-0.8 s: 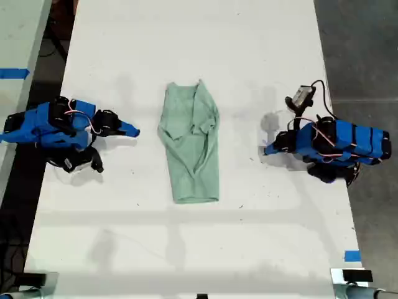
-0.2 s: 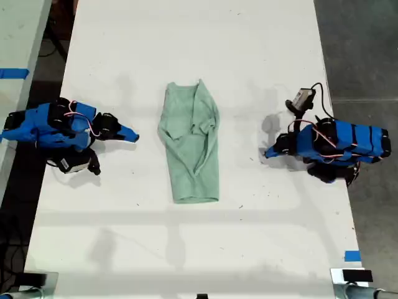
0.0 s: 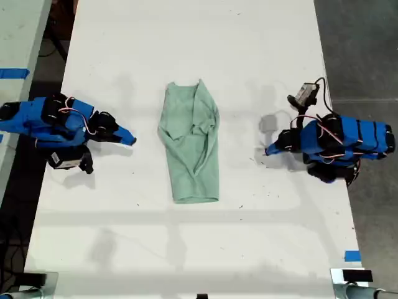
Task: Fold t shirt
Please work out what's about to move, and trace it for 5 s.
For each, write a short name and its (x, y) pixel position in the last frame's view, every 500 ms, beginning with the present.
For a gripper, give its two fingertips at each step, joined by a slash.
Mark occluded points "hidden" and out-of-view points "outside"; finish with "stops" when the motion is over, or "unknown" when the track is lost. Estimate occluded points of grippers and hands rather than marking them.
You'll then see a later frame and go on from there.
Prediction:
light green t-shirt: (191, 141) (191, 141) (190, 141) (190, 141) (190, 142) (191, 145) (193, 130) (193, 119) stops
robot's left gripper: (133, 144)/(133, 144) (164, 187)/(170, 188) (173, 197)/(178, 198) (176, 196)/(176, 197) (176, 196)/(176, 197) (169, 203)/(169, 203) (178, 117)/(179, 117) (181, 89)/(186, 87) (161, 57)/(165, 54) (134, 118)/(134, 118) (133, 147)/(133, 147)
robot's right gripper: (271, 154)/(271, 154) (235, 171)/(235, 171) (224, 183)/(216, 185) (221, 188)/(212, 192) (216, 192)/(214, 192) (210, 201)/(208, 202) (203, 131)/(201, 131) (224, 97)/(218, 96) (244, 89)/(225, 86) (270, 129)/(269, 129) (271, 153)/(271, 153)

